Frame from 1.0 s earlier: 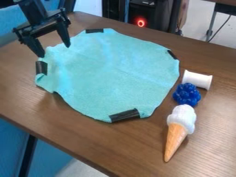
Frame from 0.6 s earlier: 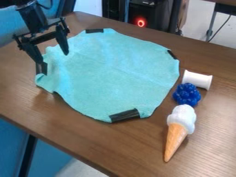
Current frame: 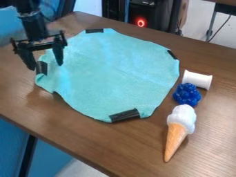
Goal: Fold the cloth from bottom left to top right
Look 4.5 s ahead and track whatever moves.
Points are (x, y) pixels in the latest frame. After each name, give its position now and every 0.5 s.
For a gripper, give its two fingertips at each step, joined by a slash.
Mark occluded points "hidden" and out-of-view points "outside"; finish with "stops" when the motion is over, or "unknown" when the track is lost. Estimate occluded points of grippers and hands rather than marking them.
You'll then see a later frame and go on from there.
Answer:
turquoise cloth with black tape: (110, 73) (110, 73) (109, 73) (110, 73) (113, 73) (122, 73) (130, 69) (138, 68) (142, 68) (143, 69)
black robot gripper: (33, 70)/(60, 65) (27, 71)/(55, 68) (23, 74)/(52, 73) (39, 72)/(52, 72) (47, 65)/(56, 65) (83, 48)/(93, 49) (120, 49)/(129, 49) (150, 51)/(158, 50) (163, 53)/(176, 50) (159, 52)/(184, 45)

